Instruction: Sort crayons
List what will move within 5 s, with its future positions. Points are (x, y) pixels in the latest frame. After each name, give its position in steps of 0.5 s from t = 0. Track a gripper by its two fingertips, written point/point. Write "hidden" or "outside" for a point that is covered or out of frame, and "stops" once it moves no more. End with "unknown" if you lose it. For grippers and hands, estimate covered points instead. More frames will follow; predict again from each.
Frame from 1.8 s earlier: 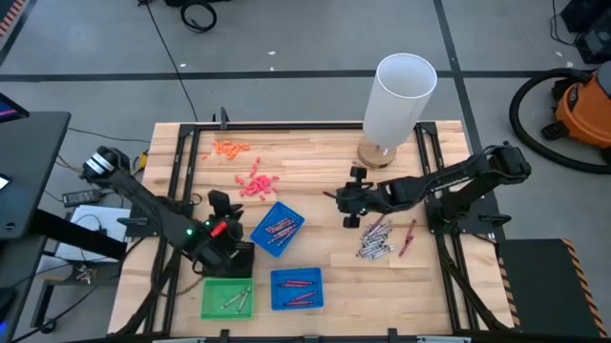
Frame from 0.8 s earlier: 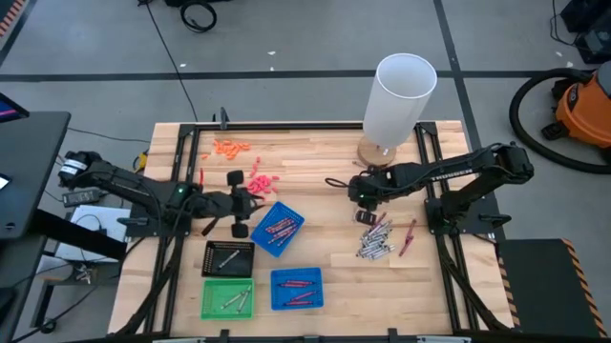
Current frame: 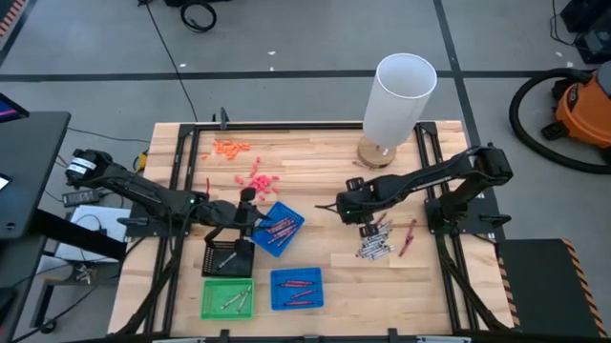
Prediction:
silver crayon: hidden hidden hidden hidden hidden hidden hidden (274, 212) (272, 212) (273, 214) (271, 230)
robot's left gripper: (273, 220)/(272, 227) (267, 227)/(266, 234) (259, 225)/(258, 232) (258, 226)/(257, 233) (258, 227)/(256, 234) (269, 212)/(270, 226) (280, 203)/(282, 216) (282, 202)/(284, 215) (282, 206)/(283, 209) (281, 211)/(282, 214) (272, 226)/(272, 229)
robot's right gripper: (354, 215)/(352, 208) (360, 216)/(356, 210) (360, 214)/(355, 211) (355, 217)/(355, 216) (340, 214)/(339, 213) (309, 208)/(309, 207) (292, 212)/(291, 210) (284, 210)/(284, 209) (284, 211)/(283, 209) (298, 212)/(297, 205) (326, 196)/(326, 189)

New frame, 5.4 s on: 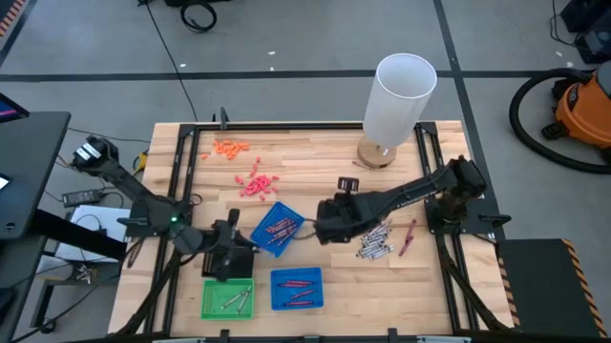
silver crayon: (262, 251) (227, 285) (223, 296) (227, 299) (234, 302) stops
robot's left gripper: (261, 248)/(261, 251) (227, 283)/(227, 285) (222, 289)/(223, 291) (218, 288)/(219, 291) (221, 283)/(221, 291) (247, 248)/(247, 256) (258, 218)/(258, 225) (257, 206)/(257, 212) (256, 208)/(255, 215) stops
robot's right gripper: (335, 207)/(336, 201) (335, 215)/(336, 209) (330, 217)/(332, 210) (330, 217)/(331, 211) (330, 217)/(331, 211) (350, 205)/(350, 200) (356, 188)/(357, 182) (351, 166)/(353, 161) (354, 167)/(355, 162) (353, 169)/(353, 169) (345, 174)/(345, 174)

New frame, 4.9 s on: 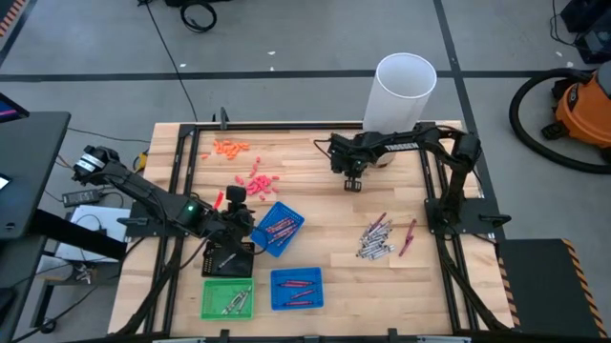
robot's left gripper: (255, 211)/(255, 218) (254, 211)/(255, 221) (249, 216)/(250, 227) (248, 218)/(249, 229) (248, 218)/(249, 229) (249, 218)/(250, 229) (251, 217)/(252, 229) (251, 215)/(252, 226) (253, 211)/(254, 222) (251, 202)/(252, 213) (258, 204)/(259, 215)
robot's right gripper: (349, 173)/(349, 173) (324, 183)/(324, 182) (294, 209)/(294, 208) (281, 220)/(281, 219) (277, 226)/(276, 225) (281, 225)/(280, 221) (282, 220)/(281, 214) (295, 205)/(294, 199) (323, 201)/(323, 195) (345, 204)/(345, 198) (384, 220)/(385, 214)

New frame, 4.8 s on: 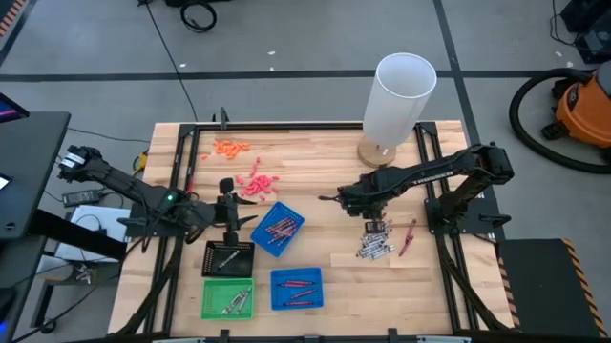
pink crayon: (406, 246) (406, 246) hidden hidden hidden hidden hidden (319, 267) (295, 281) (293, 281) (292, 276)
robot's left gripper: (257, 204)/(258, 215) (258, 203)/(260, 214) (259, 202)/(260, 214) (259, 202)/(261, 213) (259, 202)/(260, 214) (259, 202)/(260, 214) (263, 217)/(261, 229) (264, 223)/(263, 235) (264, 219)/(264, 231) stops
robot's right gripper: (366, 213)/(366, 207) (403, 237)/(405, 232) (404, 249)/(402, 245) (404, 253)/(402, 249) (406, 255)/(404, 251) (394, 254)/(394, 253) (363, 248)/(363, 246) (318, 267)/(318, 266) (298, 286)/(297, 285) (300, 284)/(297, 277) (314, 258)/(312, 250)

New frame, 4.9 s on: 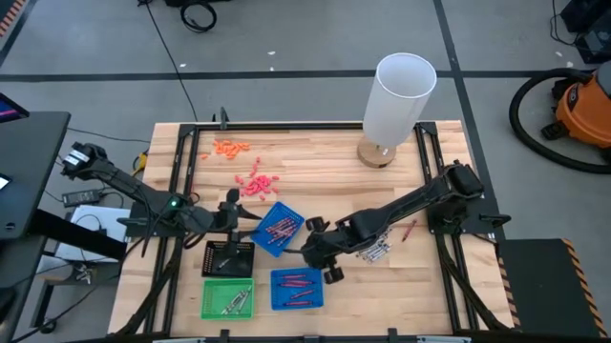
robot's left gripper: (262, 219)/(262, 231) (264, 210)/(265, 221) stops
robot's right gripper: (310, 262)/(307, 254) (336, 243)/(334, 235) (373, 232)/(371, 225) (402, 234)/(399, 227) (411, 235)/(407, 228) (407, 239)/(405, 236) (406, 238)/(405, 238) (399, 239)/(399, 239) (395, 239)/(395, 239) (393, 237)/(393, 237) (381, 241)/(381, 241)

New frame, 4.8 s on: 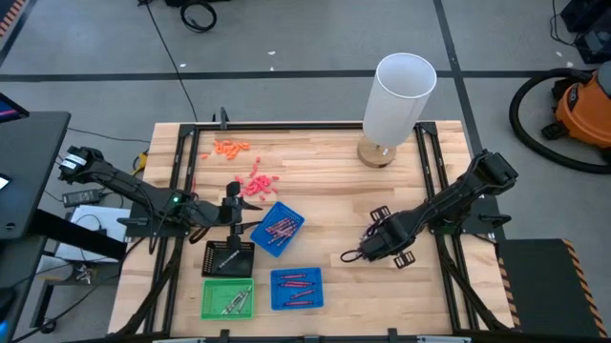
mauve crayon: hidden hidden hidden hidden hidden hidden (294, 255) (287, 256) (284, 248) (278, 241) (278, 238)
robot's right gripper: (389, 239)/(389, 239) (354, 248)/(354, 247) (336, 258)/(336, 257) (323, 269)/(323, 269) (317, 274)/(316, 273) (302, 257)/(302, 256) (302, 255)/(302, 254) (284, 257)/(284, 256) (282, 251)/(282, 250) (283, 247)/(283, 246) (288, 237)/(288, 236)

